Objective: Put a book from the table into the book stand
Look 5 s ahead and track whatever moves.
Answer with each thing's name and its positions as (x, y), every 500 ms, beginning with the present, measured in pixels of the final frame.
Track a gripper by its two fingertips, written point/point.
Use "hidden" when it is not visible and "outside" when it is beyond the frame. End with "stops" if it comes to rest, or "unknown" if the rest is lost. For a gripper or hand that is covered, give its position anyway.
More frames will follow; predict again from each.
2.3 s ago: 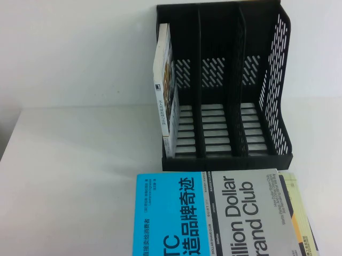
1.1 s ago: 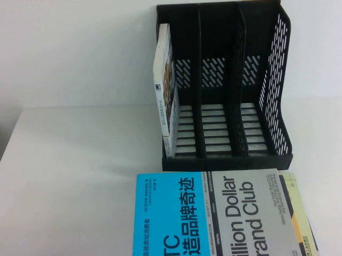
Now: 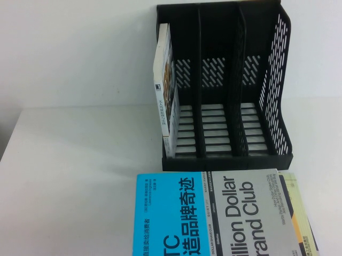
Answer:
blue and grey paperback book: (214, 217) (214, 217) (214, 217) (214, 217) (214, 217) (214, 217) (214, 217) (214, 217) (213, 217) (182, 221) (181, 219)
robot's left gripper: outside outside outside outside outside (58, 184)/(58, 184) (103, 193)/(103, 193) (85, 189)/(85, 189) (82, 181)/(86, 177) (79, 202)/(98, 186) (121, 225)/(132, 206)
robot's right gripper: outside outside outside outside outside (311, 185)/(311, 185) (273, 197)/(273, 197) (277, 193)/(277, 193) (285, 205)/(285, 205) (257, 218)/(257, 218) (257, 219)/(257, 219)

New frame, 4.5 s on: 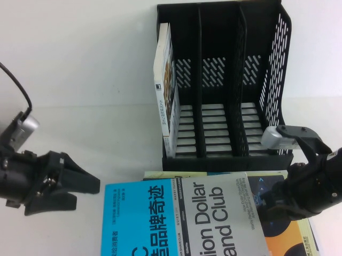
blue and grey paperback book: (182, 221) (181, 219) (183, 196) (187, 140) (192, 85) (198, 84) (213, 78) (233, 69) (223, 65) (205, 62) (205, 57)
robot's left gripper: (79, 202)/(98, 186) (121, 225)/(132, 206) (124, 197)/(128, 191) (113, 95)/(123, 90) (180, 39)/(192, 35) (192, 28)/(204, 24) (202, 25)/(213, 21) outside (202, 5)/(215, 2) (195, 2)/(208, 0) outside
robot's right gripper: (257, 218)/(257, 218) (257, 219)/(257, 219) (262, 213)/(262, 213) (320, 181)/(320, 181) (338, 206)/(338, 206) stops

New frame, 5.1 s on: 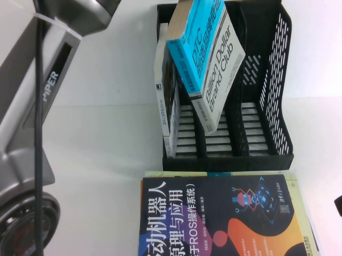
blue and grey paperback book: (205, 55) (203, 54) (206, 86) (210, 89) stops
robot's left gripper: outside outside (207, 28)/(219, 28) (195, 40)/(209, 39) outside outside outside (159, 133)/(159, 133) (123, 159)/(123, 159) (3, 161)/(3, 161) outside
robot's right gripper: (338, 208)/(338, 208) (338, 208)/(338, 208) (341, 214)/(341, 214) outside outside outside outside outside outside outside outside

